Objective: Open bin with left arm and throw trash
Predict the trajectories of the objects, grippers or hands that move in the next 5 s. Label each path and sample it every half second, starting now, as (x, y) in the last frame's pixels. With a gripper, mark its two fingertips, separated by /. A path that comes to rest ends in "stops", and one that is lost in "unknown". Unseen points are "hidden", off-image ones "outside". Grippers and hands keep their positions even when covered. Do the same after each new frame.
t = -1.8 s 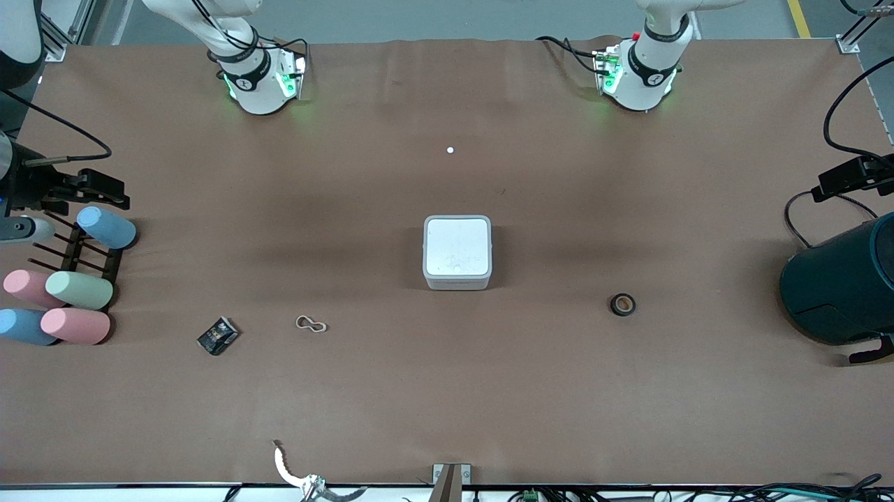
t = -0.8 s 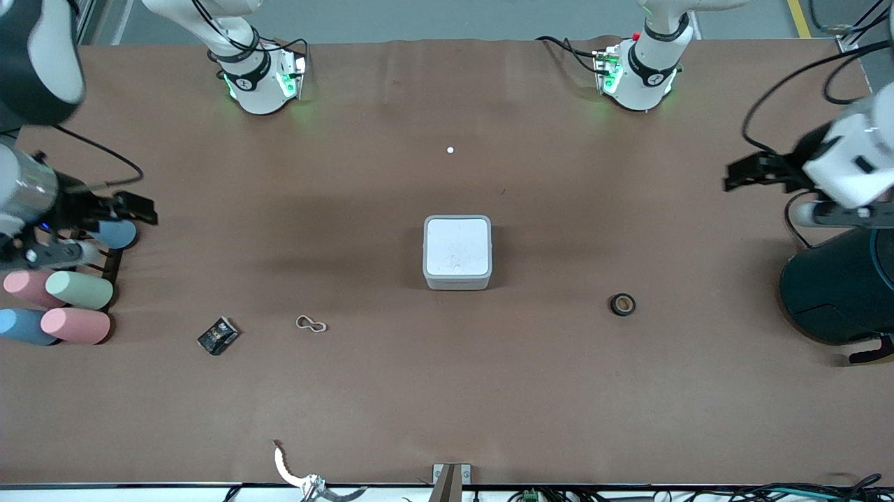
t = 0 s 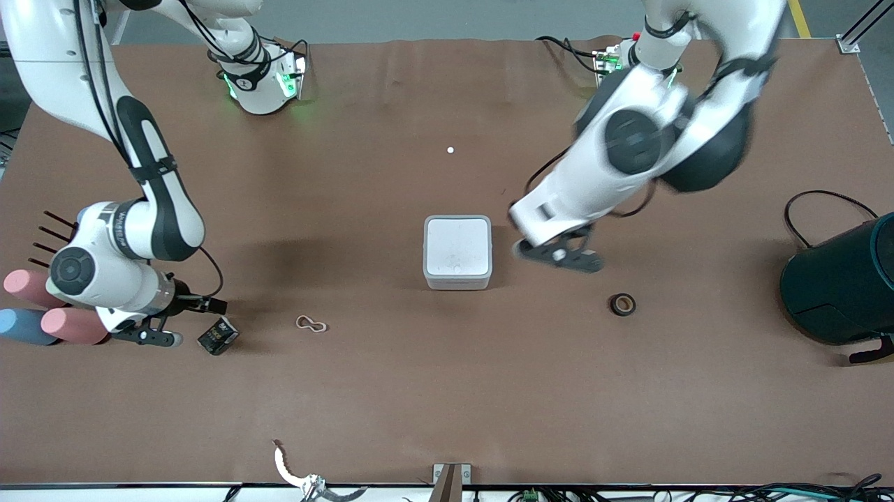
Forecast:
small black packet: (218, 336) (218, 336) (218, 336) (219, 338) (267, 321) (334, 296) (419, 265) (447, 253) (453, 248) stops
robot's left gripper: (524, 233)/(540, 237) (466, 267)/(470, 267) (464, 272)/(468, 272) (479, 275)/(483, 275) (555, 293)/(565, 293) (608, 311)/(642, 320) (613, 303)/(650, 313) (612, 303)/(648, 313) (607, 301)/(642, 311) (604, 301)/(636, 310) (605, 306)/(626, 311)
robot's right gripper: (185, 305)/(221, 310) (189, 315)/(221, 328) (195, 320)/(222, 338) (212, 326)/(231, 339) (221, 331)/(230, 338) (325, 288)/(336, 297) (427, 251)/(436, 260) (452, 236)/(459, 246) (436, 234)/(454, 261) (353, 265)/(377, 298) (301, 292)/(325, 319)

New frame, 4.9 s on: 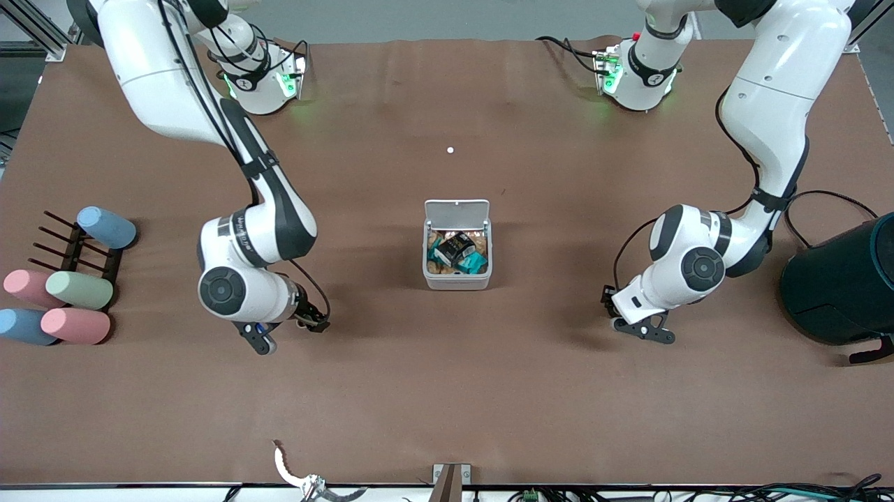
black tape roll: (623, 304) hidden hidden hidden (482, 258) stops
pale rubber band: (311, 323) (311, 323) (311, 323) (311, 323) hidden (352, 322) (420, 268) (457, 236) stops
robot's left gripper: (607, 305)/(628, 310) (548, 277)/(570, 278) (475, 253)/(496, 253) (470, 259)/(494, 258) (506, 277)/(548, 272) (631, 286)/(679, 288) (730, 243)/(789, 249) (781, 199)/(846, 205) (787, 197)/(852, 200) (783, 172)/(843, 167) (778, 180)/(838, 175)
robot's right gripper: (299, 290)/(323, 317) (299, 301)/(320, 329) (299, 304)/(318, 332) (313, 317)/(318, 326) (314, 321)/(315, 322) (333, 328)/(334, 329) (442, 247)/(443, 249) (453, 215)/(455, 217) (441, 215)/(454, 232) (377, 265)/(385, 286) (181, 231)/(203, 249)

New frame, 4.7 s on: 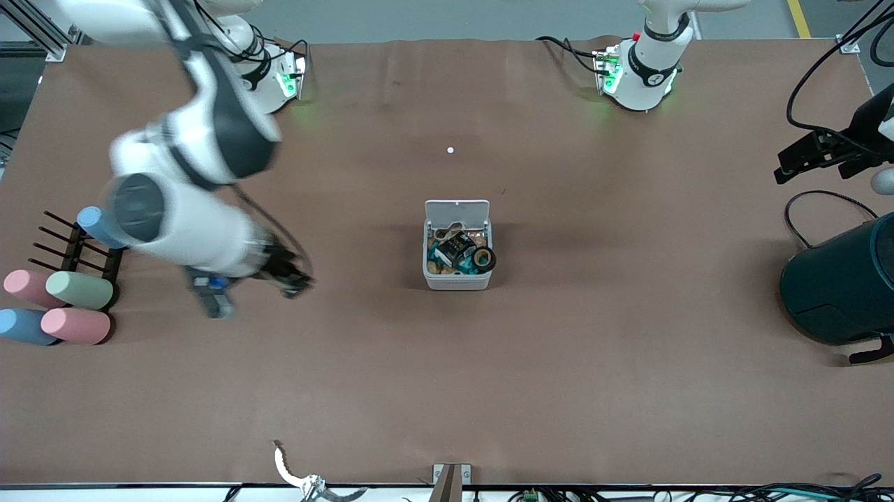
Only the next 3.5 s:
robot's right gripper: (293, 258)/(306, 279) (160, 224)/(192, 248) (155, 221)/(192, 250) (108, 206)/(150, 227) (107, 207)/(150, 226) (107, 207)/(150, 226) (103, 207)/(149, 222) (56, 144)/(118, 141)

